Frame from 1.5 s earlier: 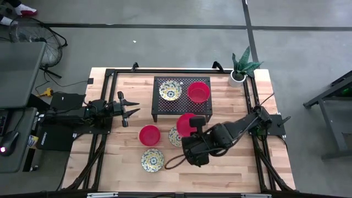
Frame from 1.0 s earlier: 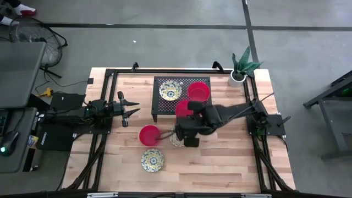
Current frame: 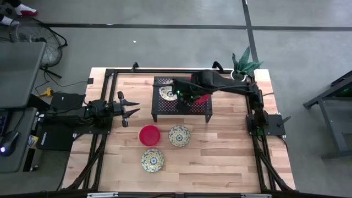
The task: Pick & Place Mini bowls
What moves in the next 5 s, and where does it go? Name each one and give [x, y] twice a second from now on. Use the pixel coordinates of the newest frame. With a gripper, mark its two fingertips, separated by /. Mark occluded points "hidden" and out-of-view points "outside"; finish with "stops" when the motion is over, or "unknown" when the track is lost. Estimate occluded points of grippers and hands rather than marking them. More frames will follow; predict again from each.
robot's right gripper: [187, 97]/[187, 97] [188, 95]/[188, 95] [202, 95]/[202, 95] [199, 99]/[199, 99] [198, 100]/[198, 100] [198, 101]/[198, 101] [197, 101]/[197, 101] [197, 101]/[197, 101] [195, 101]/[196, 99] [195, 102]/[196, 97] [203, 93]/[205, 91]

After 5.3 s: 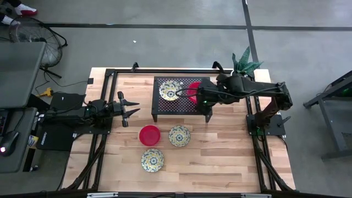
robot's right gripper: [206, 93]/[206, 93] [202, 99]/[202, 99] [202, 96]/[202, 96] [201, 96]/[201, 96] [197, 101]/[197, 101] [192, 124]/[192, 124] [188, 137]/[188, 137] [188, 148]/[188, 148] [185, 150]/[183, 145] stops

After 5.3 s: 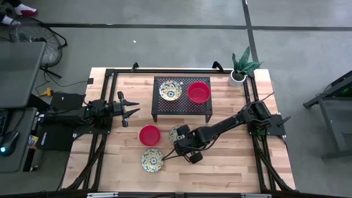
floral patterned mini bowl: [179, 136] [179, 136] [178, 135] [171, 137] [165, 125] [166, 101] [169, 87] stops
robot's right gripper: [184, 147]/[184, 147] [183, 145]/[183, 145] [182, 143]/[182, 143] [177, 147]/[177, 147] [173, 136]/[173, 136] [172, 112]/[172, 112] [173, 97]/[173, 97] [174, 96]/[174, 96] [173, 97]/[173, 97] stops

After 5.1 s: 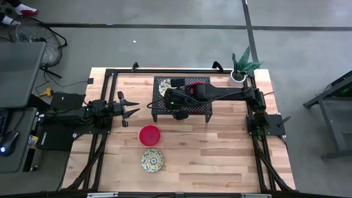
robot's right gripper: [173, 101]/[172, 96] [165, 106]/[166, 102] [165, 125]/[165, 122] [167, 140]/[166, 137] [169, 144]/[169, 141] [179, 138]/[180, 134] [197, 127]/[198, 124] [218, 119]/[218, 117] [222, 115]/[222, 112] [220, 118]/[220, 115] [220, 119]/[220, 116]

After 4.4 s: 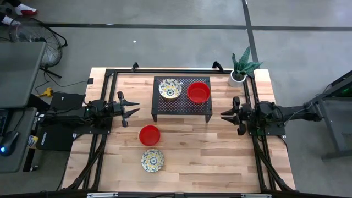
robot's left gripper: [139, 104]/[140, 109] [139, 104]/[140, 109] [139, 104]/[140, 109] [139, 104]/[140, 109] [139, 104]/[140, 109] [139, 104]/[140, 109] [139, 104]/[140, 109] [137, 108]/[137, 113] [137, 116]/[137, 120] [141, 126]/[142, 129] [143, 132]/[145, 135]

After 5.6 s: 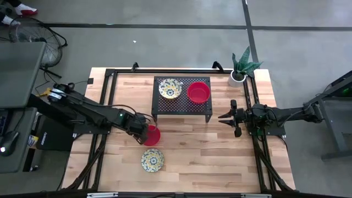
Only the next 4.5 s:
red mini bowl: [150, 135] [149, 135] [149, 135] [149, 135] [149, 135] [148, 136] [147, 138] [146, 137] [144, 130] [151, 118]
robot's left gripper: [140, 131]/[142, 134] [143, 134]/[145, 137] [140, 131]/[143, 134] [139, 130]/[142, 133] [140, 130]/[143, 133] [141, 129]/[143, 132] [142, 131]/[142, 131] [141, 130]/[141, 130] [136, 122]/[136, 122] [143, 108]/[143, 108]

